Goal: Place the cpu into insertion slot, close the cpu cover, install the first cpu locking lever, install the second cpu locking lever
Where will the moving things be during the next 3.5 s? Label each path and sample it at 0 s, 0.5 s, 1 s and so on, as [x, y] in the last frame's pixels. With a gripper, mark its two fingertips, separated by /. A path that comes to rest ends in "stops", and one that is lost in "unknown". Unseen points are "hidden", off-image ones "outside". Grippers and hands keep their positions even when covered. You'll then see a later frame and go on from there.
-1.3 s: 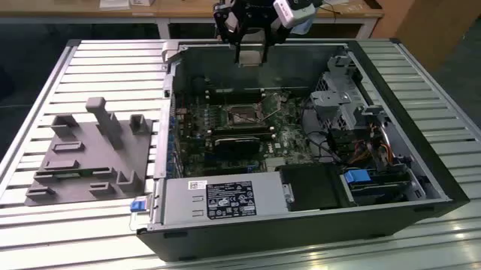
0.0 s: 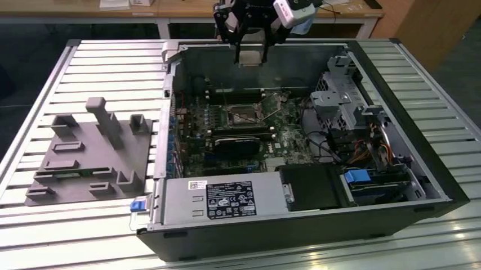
silver CPU chip: [250, 59] [250, 61] [250, 64] [249, 67] [249, 71] [249, 75] stops
gripper: [260, 66]/[238, 66] [260, 69]/[238, 68] [259, 72]/[238, 72] [259, 74]/[238, 74] [259, 77]/[238, 77] [258, 81]/[238, 81] [258, 84]/[238, 83] [259, 85]/[238, 83]

